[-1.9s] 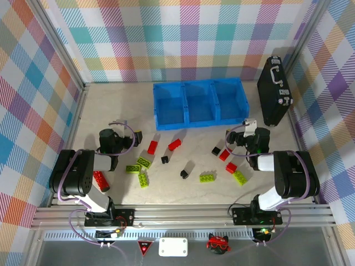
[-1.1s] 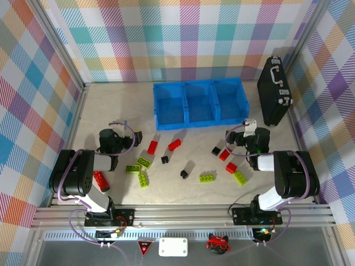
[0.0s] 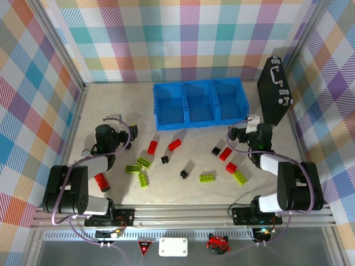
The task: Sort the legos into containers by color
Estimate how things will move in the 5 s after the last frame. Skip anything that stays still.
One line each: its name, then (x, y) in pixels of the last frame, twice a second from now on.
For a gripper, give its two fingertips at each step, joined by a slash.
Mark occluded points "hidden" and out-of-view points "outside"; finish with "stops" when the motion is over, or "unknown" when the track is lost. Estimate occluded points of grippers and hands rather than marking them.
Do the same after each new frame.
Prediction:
long red lego brick: (225, 154) (225, 154) (225, 154) (225, 154) (225, 154) (225, 154) (225, 152) (227, 138) (228, 125) (227, 117) (225, 111)
robot's left gripper: (113, 120)/(132, 126) (114, 119)/(132, 122) (112, 116)/(130, 119) (112, 124)/(130, 130) (110, 125)/(129, 131) (109, 124)/(127, 131) stops
robot's right gripper: (230, 128)/(247, 126) (231, 125)/(246, 126) (233, 131)/(241, 135) (233, 147)/(242, 151) (226, 150)/(235, 154) (221, 153)/(230, 156) (221, 153)/(228, 157) (222, 152)/(228, 155) (224, 128)/(230, 129) (223, 112)/(228, 112) (221, 111)/(226, 111)

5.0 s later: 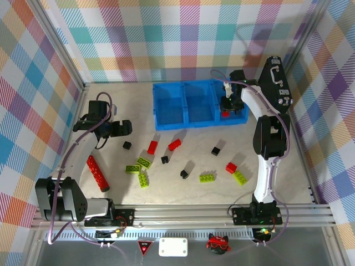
blue three-compartment bin: (200, 104) (197, 104) (194, 104) stops
long red lego brick: (225, 111) (223, 112) (221, 114) (219, 115) stops
small black lego brick: (127, 145) (127, 145) (127, 145) (127, 145) (127, 145) (127, 145) (127, 145) (127, 145) (127, 145) (127, 145) (128, 135)
robot's left gripper: (106, 123)/(125, 130) (106, 123)/(125, 130) (106, 123)/(125, 130) (106, 123)/(125, 130) (107, 127)/(125, 133) (115, 135)/(127, 140) (117, 142)/(127, 146) (121, 143)/(131, 147) (122, 137)/(130, 141) (124, 142)/(129, 145) (122, 131)/(127, 134)
robot's right gripper: (221, 111)/(226, 111) (213, 112)/(217, 112) (214, 114)/(218, 115) (214, 116)/(221, 116) (218, 103)/(225, 104) (219, 111)/(226, 111) (219, 112)/(227, 113) (218, 111)/(226, 112) (219, 112)/(226, 113) (219, 111)/(227, 112) (221, 117)/(229, 118)

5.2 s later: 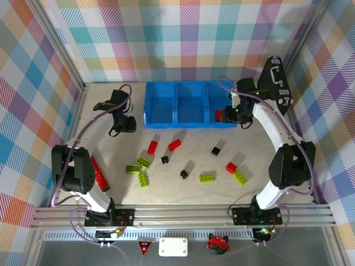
small black lego brick: (129, 129) (159, 114) (159, 118) stops
robot's left gripper: (126, 125)/(131, 127) (155, 109)/(159, 112) (160, 114)/(163, 117) (157, 113)/(163, 118) (154, 102)/(161, 107) (135, 116)/(142, 120) (133, 120)/(140, 125) stops
robot's right gripper: (222, 121)/(231, 122) (227, 126)/(235, 126) (228, 127)/(236, 127) (228, 128)/(236, 128) (224, 135)/(232, 136) (221, 151)/(229, 152) (231, 162)/(242, 167) (235, 177)/(249, 186) (230, 176)/(245, 186) stops

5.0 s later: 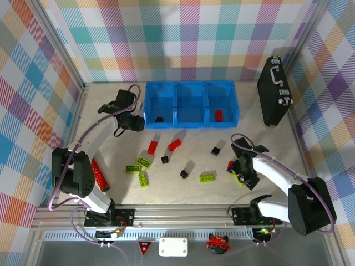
lime green lego brick: (240, 178) (241, 179) (242, 179) (243, 176) (234, 159) (213, 132) (196, 117) (191, 116) stops
robot's right gripper: (232, 176)/(245, 187) (234, 176)/(245, 188) (236, 177)/(244, 188) (238, 177)/(247, 187) (226, 159)/(238, 164) (204, 130)/(215, 133) (189, 117)/(200, 118) (184, 115)/(195, 116) (184, 118)/(196, 119) (184, 115)/(197, 115) (192, 111)/(205, 111)

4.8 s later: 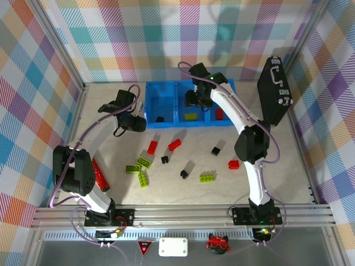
short red lego brick: (234, 165) (234, 165) (234, 165) (234, 165) (233, 165) (231, 165) (230, 165) (227, 142) (223, 116) (221, 105) (219, 104)
robot's right gripper: (187, 106)/(201, 107) (197, 123)/(210, 124) (212, 150)/(225, 151) (225, 164)/(238, 166) (224, 164)/(237, 166) (223, 165)/(233, 167) (224, 165)/(233, 167) (221, 148)/(230, 149) (218, 117)/(227, 118) (216, 104)/(224, 106) (213, 104)/(220, 105)

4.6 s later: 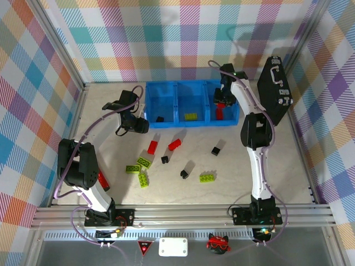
robot's left gripper: (137, 124)/(144, 129) (136, 123)/(143, 128) (136, 123)/(143, 128) (143, 124)/(150, 130) (146, 136)/(154, 141) (145, 140)/(153, 145) (144, 145)/(152, 150) (139, 151)/(152, 159) (140, 153)/(152, 162) (142, 158)/(153, 166) (143, 158)/(152, 165)
robot's right gripper: (215, 104)/(223, 105) (213, 105)/(220, 106) (212, 104)/(221, 106) (215, 92)/(226, 94) (217, 110)/(227, 112) (215, 128)/(226, 131) (215, 138)/(225, 140) (216, 139)/(226, 141) (216, 139)/(227, 141) stops

